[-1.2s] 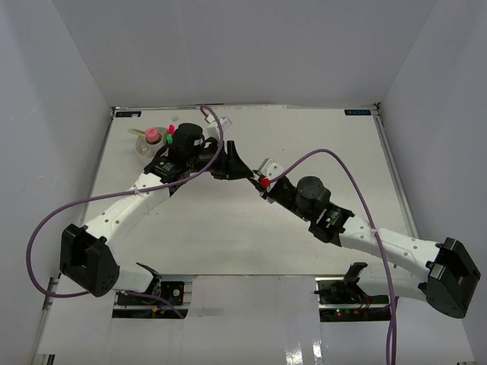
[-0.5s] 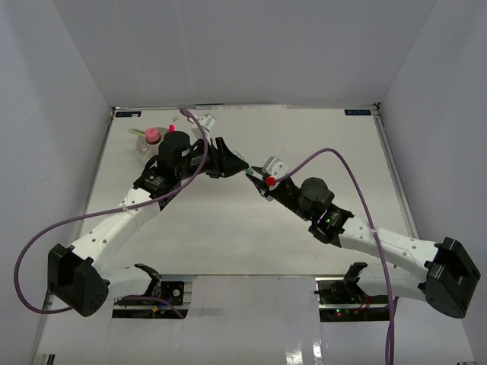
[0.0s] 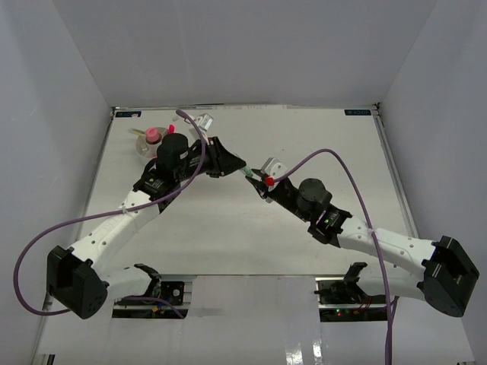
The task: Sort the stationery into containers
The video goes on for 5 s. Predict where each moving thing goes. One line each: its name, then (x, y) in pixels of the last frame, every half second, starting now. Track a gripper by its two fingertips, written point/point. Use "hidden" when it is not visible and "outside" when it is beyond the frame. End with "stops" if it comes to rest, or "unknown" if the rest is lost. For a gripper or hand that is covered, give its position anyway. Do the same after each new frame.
small pale green stationery item: (244, 170) (216, 164) (188, 159) hidden hidden (155, 157) stops
robot's left gripper: (242, 162)/(245, 162) (237, 164)/(240, 164) (182, 151)/(186, 150) (146, 146)/(150, 144) (146, 148)/(149, 145) (148, 150)/(151, 147) (148, 155)/(154, 147) (136, 152)/(151, 137) (124, 157)/(150, 150) (138, 184)/(165, 185) (131, 188)/(159, 186)
robot's right gripper: (246, 175)/(251, 169) (243, 185)/(260, 164) (265, 193)/(285, 175) (274, 193)/(295, 178) (274, 193)/(295, 179) (274, 194)/(295, 178) (273, 194)/(294, 179) (276, 193)/(297, 178) (301, 182)/(327, 171) (329, 191)/(357, 181) (327, 194)/(355, 184)

